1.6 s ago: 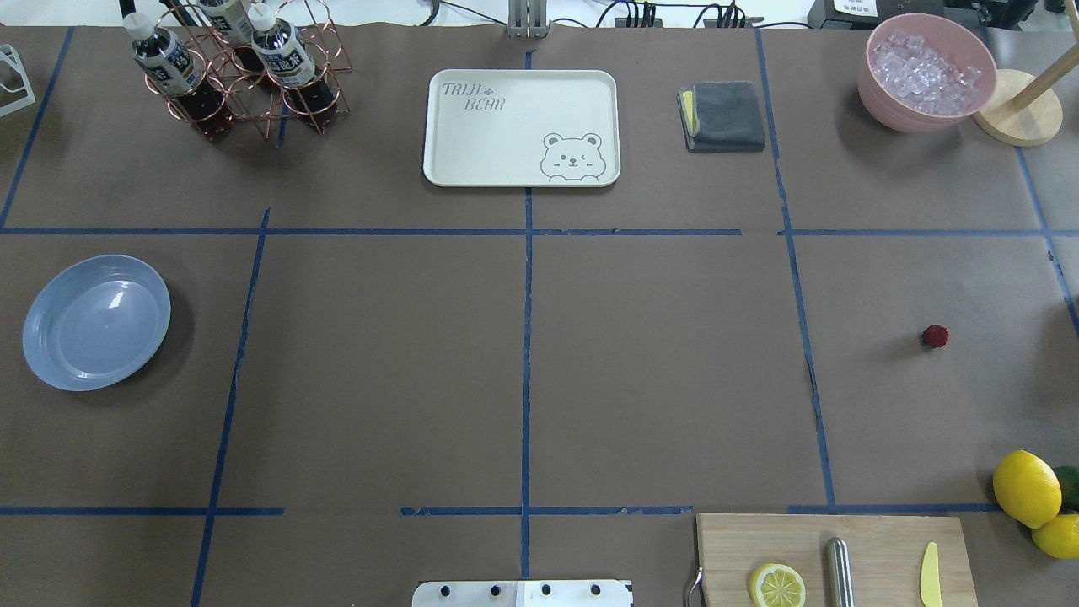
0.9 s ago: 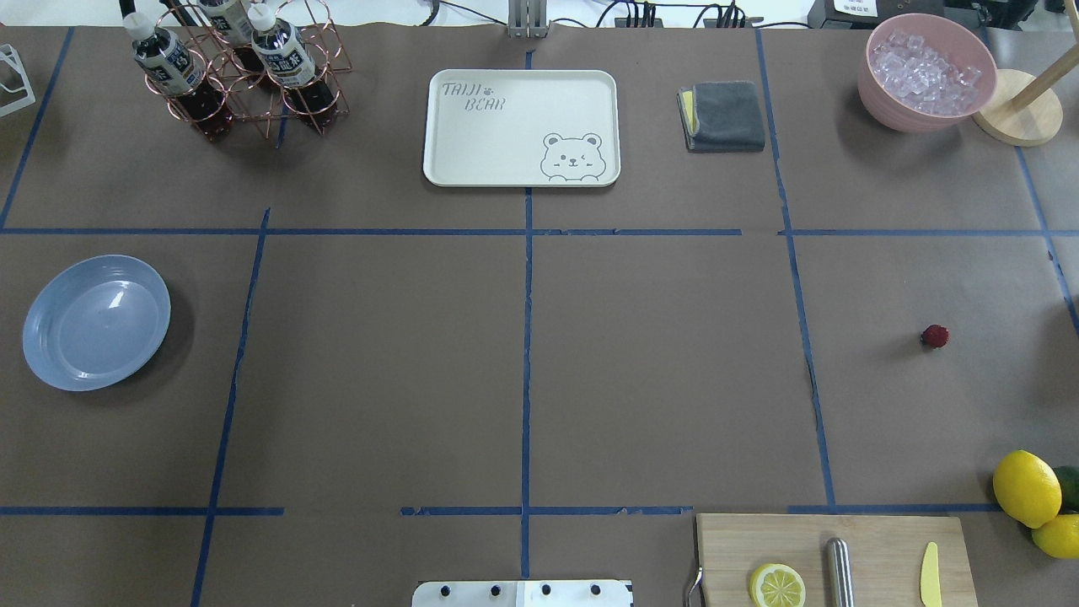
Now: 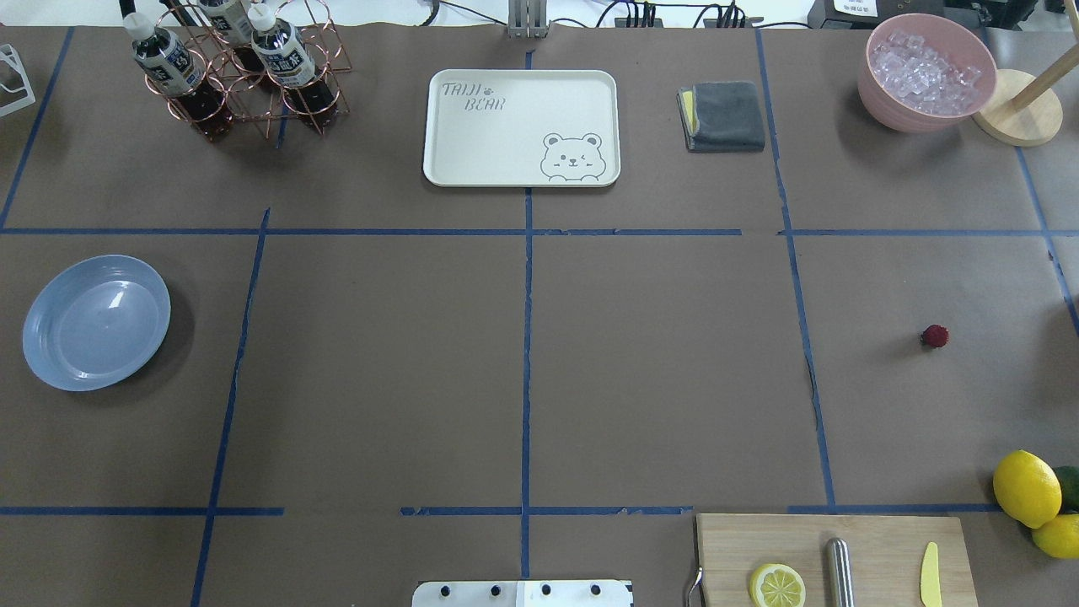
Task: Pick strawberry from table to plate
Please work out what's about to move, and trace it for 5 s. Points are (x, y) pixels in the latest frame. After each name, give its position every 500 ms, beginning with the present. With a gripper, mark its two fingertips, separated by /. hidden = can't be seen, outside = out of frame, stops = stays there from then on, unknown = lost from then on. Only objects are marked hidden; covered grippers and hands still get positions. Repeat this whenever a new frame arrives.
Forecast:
blue plate: (96, 322) (96, 322) (96, 322) (96, 322) (96, 322) (96, 322) (124, 325) (258, 331) (415, 337) (512, 345) (534, 354)
robot's left gripper: outside outside outside outside/(26, 309) (6, 309)/(53, 326) (21, 314)/(58, 328) (60, 313)/(64, 314) (149, 282)/(152, 282) (343, 317)/(345, 317) (458, 363)/(461, 363) (467, 363)/(470, 363)

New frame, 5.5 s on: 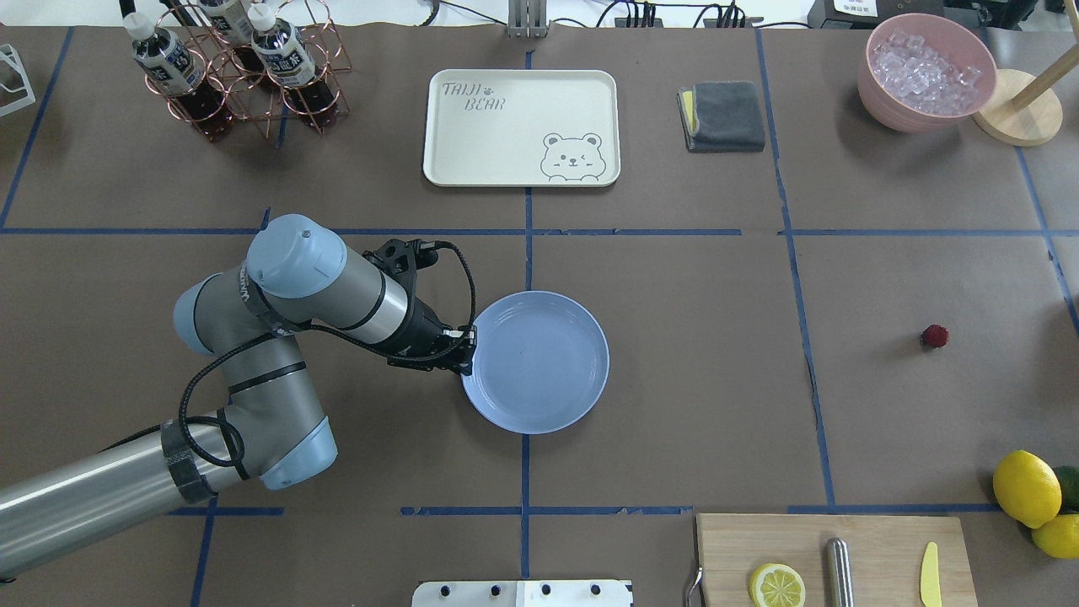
red strawberry: (934, 337) (934, 337) (934, 337) (934, 337) (934, 337) (934, 337) (934, 337) (896, 333) (818, 325) (625, 354) (521, 359)
robot's left gripper: (467, 370)/(470, 370) (465, 370)/(471, 369) (443, 358)/(487, 349) (428, 341)/(475, 331) (425, 342)/(471, 331) (424, 342)/(471, 331) (424, 342)/(471, 332) (423, 342)/(470, 332) (391, 329)/(437, 320) (306, 275)/(350, 274) (217, 236)/(262, 243)
robot's right gripper: outside outside (1052, 302)/outside (968, 319)/(1029, 311) (910, 327)/(968, 322) (903, 340)/(957, 334) (913, 342)/(949, 339) (908, 336)/(929, 334) (798, 328)/(819, 328) (597, 357)/(619, 361) (505, 359)/(528, 364)

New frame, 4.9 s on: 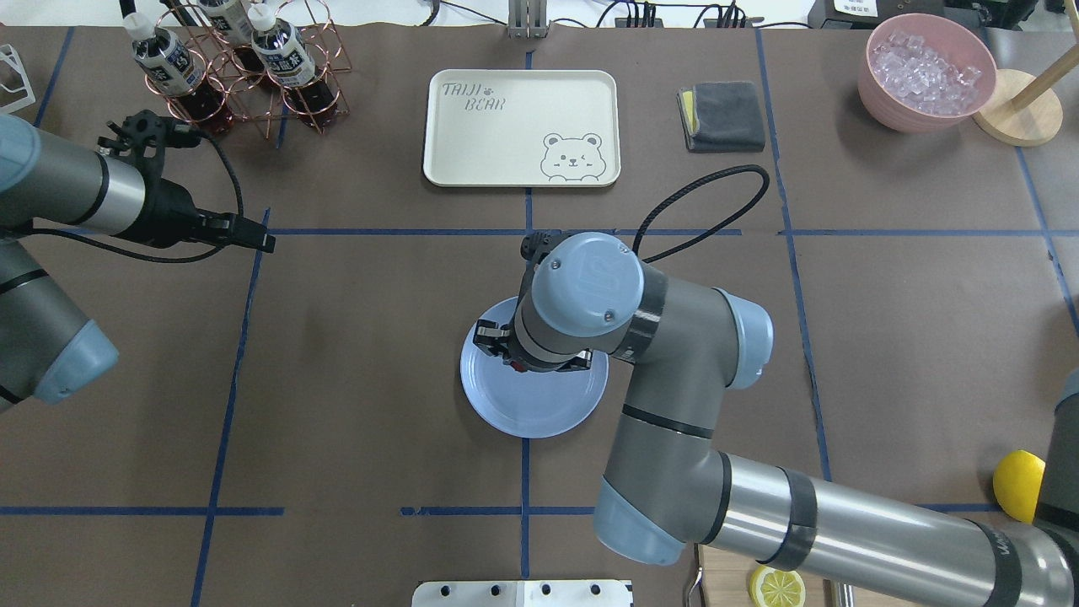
robot's left gripper: (232, 241)/(276, 247) (207, 234)/(252, 241) (207, 236)/(253, 243) (207, 236)/(253, 243) (206, 236)/(253, 243) (204, 238)/(251, 246) (149, 249)/(194, 264) outside/(32, 239) outside outside outside
robot's right gripper: (512, 360)/(535, 365) (514, 358)/(536, 363) (523, 360)/(544, 365) (526, 361)/(547, 366) (517, 361)/(553, 369) (507, 352)/(568, 367) (603, 308)/(668, 328) (839, 263)/(905, 267) (1037, 237)/outside outside outside

